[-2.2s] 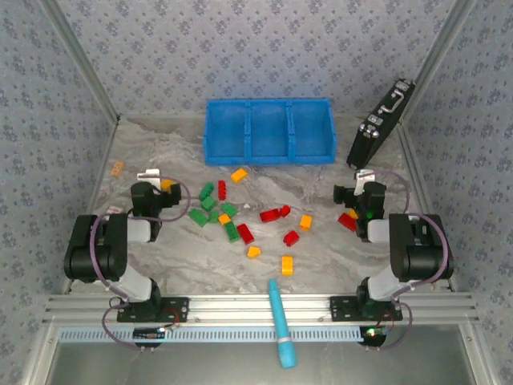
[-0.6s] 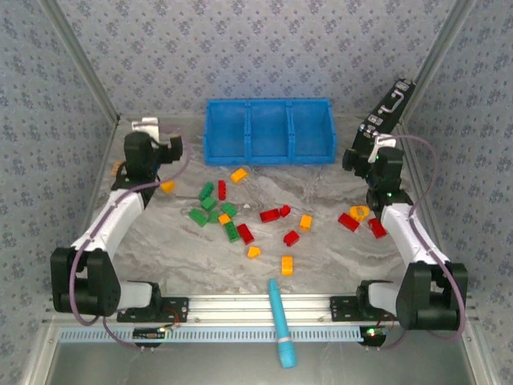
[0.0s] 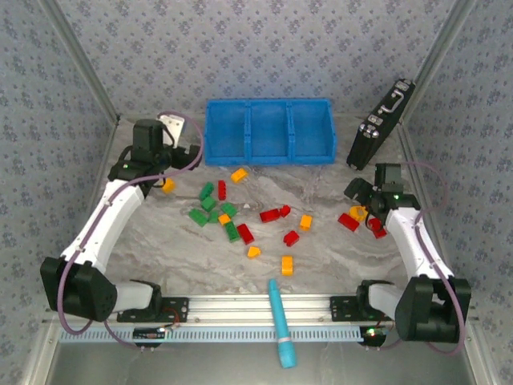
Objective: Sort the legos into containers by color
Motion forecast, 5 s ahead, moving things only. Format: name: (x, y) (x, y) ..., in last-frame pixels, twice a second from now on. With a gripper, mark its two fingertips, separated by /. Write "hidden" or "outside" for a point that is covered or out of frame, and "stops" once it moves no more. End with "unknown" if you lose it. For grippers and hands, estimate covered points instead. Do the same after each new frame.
rounded yellow lego: (359, 213) (358, 213) (358, 213) (356, 213) (354, 213) (352, 214) (351, 214) (348, 214) (344, 192) (312, 133) (306, 139)
robot's left gripper: (166, 141)/(196, 149) (175, 146)/(204, 158) (181, 149)/(208, 163) (184, 152)/(210, 167) (184, 151)/(209, 167) (182, 149)/(208, 166) (180, 148)/(206, 165) (179, 148)/(205, 166) (179, 151)/(205, 168) (178, 168)/(206, 179) (183, 179)/(210, 185)
robot's right gripper: (353, 191)/(375, 207) (355, 201)/(375, 216) (353, 199)/(371, 211) (349, 202)/(367, 212) (355, 206)/(366, 212) (346, 198)/(360, 206) (341, 203)/(359, 211) (343, 211)/(356, 216) (340, 184)/(352, 188) (309, 126)/(320, 128) (300, 134)/(314, 134)

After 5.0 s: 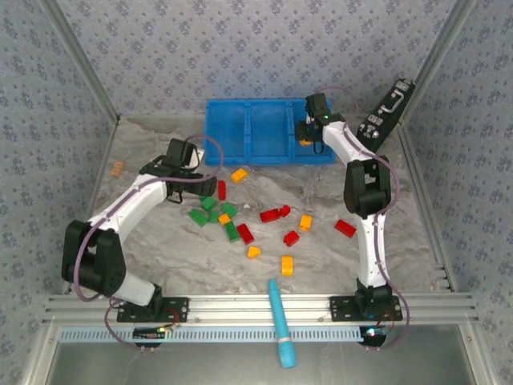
green lego brick: (206, 191) (206, 191) (205, 192) (204, 192) (213, 177) (227, 150) (245, 141) (263, 143) (271, 147) (271, 152) (271, 152)
yellow lego brick: (305, 222) (305, 222) (305, 222) (305, 222) (305, 222) (305, 222) (305, 222) (305, 222) (305, 222) (305, 222) (293, 212)
robot's left gripper: (183, 179)/(210, 185) (189, 184)/(208, 188) (198, 185)/(211, 188) (199, 187)/(213, 189) (202, 192)/(208, 193) (212, 157)/(219, 157) (260, 123)/(266, 124) (267, 132)/(275, 133) (264, 130)/(277, 132) (225, 129)/(241, 132) (195, 164)/(212, 167)
robot's right gripper: (300, 134)/(314, 134) (299, 129)/(316, 130) (301, 125)/(319, 125) (314, 133)/(333, 133) (316, 134)/(335, 134) (323, 159)/(343, 161) (329, 197)/(349, 202) (321, 213)/(342, 218) (318, 215)/(338, 219) (302, 222)/(321, 224) (291, 212)/(306, 213)

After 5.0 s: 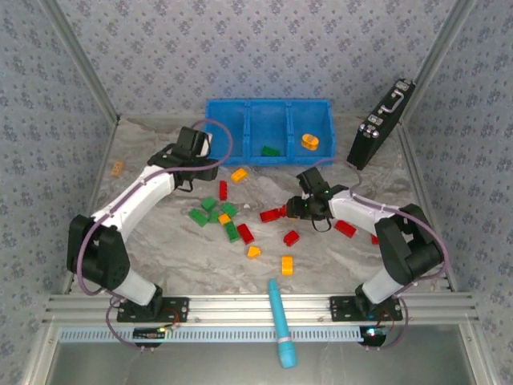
yellow lego brick: (293, 212) (293, 211) (292, 211) (291, 210) (295, 207) (298, 204) hidden (306, 148) stops
robot's left gripper: (195, 164)/(212, 167) (190, 164)/(207, 166) (188, 165)/(205, 167) (188, 166)/(205, 169) (188, 166)/(205, 169) (191, 180)/(208, 181) (210, 194)/(225, 195) (217, 192)/(232, 193) (221, 194)/(227, 194) (218, 168)/(224, 169) (218, 135)/(224, 136)
robot's right gripper: (291, 212)/(306, 213) (294, 210)/(308, 212) (290, 212)/(308, 214) (287, 204)/(303, 207) (292, 206)/(304, 209) (304, 198)/(312, 199) (313, 140)/(322, 141) (308, 137)/(321, 137) (310, 141)/(325, 141) (307, 163)/(323, 163) (298, 196)/(317, 196)

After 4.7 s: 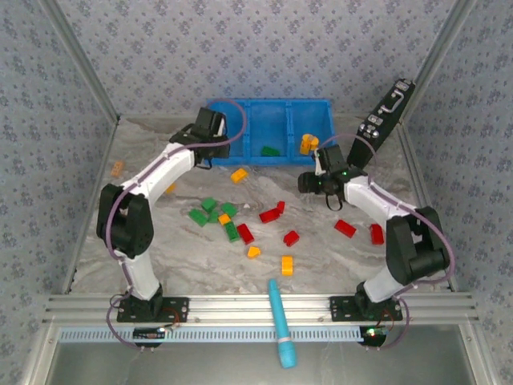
red lego brick: (377, 234) hidden hidden hidden (377, 234) (369, 218) (359, 197) (349, 177) (314, 160) (272, 144) (266, 150)
robot's left gripper: (217, 147)/(223, 147) (219, 143)/(225, 144) (217, 139)/(231, 140) (209, 122)/(226, 126) (194, 134)/(214, 139) (189, 134)/(209, 139) (185, 133)/(206, 138) (204, 153)/(223, 167) (247, 143)/(262, 161) (258, 140)/(277, 161) (259, 143)/(276, 161)
robot's right gripper: (303, 183)/(319, 184) (300, 207)/(319, 207) (328, 231)/(350, 238) (372, 220)/(391, 236) (366, 225)/(384, 239) (367, 226)/(385, 233) (371, 227)/(380, 230) (358, 184)/(365, 187) (299, 132)/(307, 133) (271, 131)/(278, 131) (264, 143)/(271, 142)

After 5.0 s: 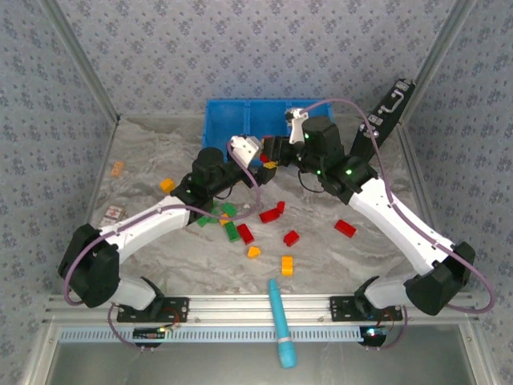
wide red lego brick: (345, 228) (345, 228) (345, 228) (345, 228) (345, 228) (345, 228) (344, 228) (342, 226) (337, 209) (299, 154) (263, 148)
red lego brick: (266, 150) (268, 144) (269, 140) hidden hidden hidden (234, 128) stops
robot's left gripper: (259, 143)/(276, 161) (267, 145)/(277, 155) (266, 145)/(272, 149) (225, 114)/(232, 115) (226, 128)/(232, 129) (225, 134)/(233, 135) (224, 133)/(235, 134) (224, 137)/(237, 139) (217, 149)/(231, 153) (236, 166)/(250, 178) (247, 165)/(262, 177)
robot's right gripper: (264, 143)/(271, 142) (263, 141)/(270, 140) (267, 139)/(275, 138) (327, 173)/(345, 180) (337, 223)/(359, 242) (335, 217)/(357, 233) (335, 218)/(356, 231) (338, 220)/(352, 229) (333, 202)/(345, 212) (300, 148)/(312, 156) (265, 141)/(278, 147)

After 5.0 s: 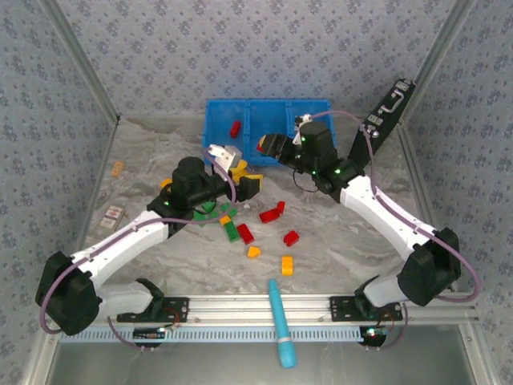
wide red lego brick: (263, 148) (258, 150) (252, 153) (250, 154) (253, 152) (252, 142) (239, 120) hidden (224, 142) stops
robot's left gripper: (247, 164)/(262, 177) (247, 153)/(266, 164) (246, 152)/(259, 158) (254, 154)/(260, 156) (259, 154)/(265, 156) (258, 148)/(264, 150) (232, 113)/(239, 115) (226, 122)/(231, 123) (222, 126)/(235, 127) (216, 109)/(231, 111) (209, 119)/(226, 121)
robot's right gripper: (265, 141)/(277, 148) (252, 145)/(264, 151) (248, 148)/(259, 155) (251, 149)/(261, 156) (256, 148)/(265, 156) (260, 145)/(273, 156) (282, 184)/(303, 194) (289, 229)/(315, 231) (280, 230)/(307, 228) (276, 249)/(301, 250) (284, 268)/(302, 267)

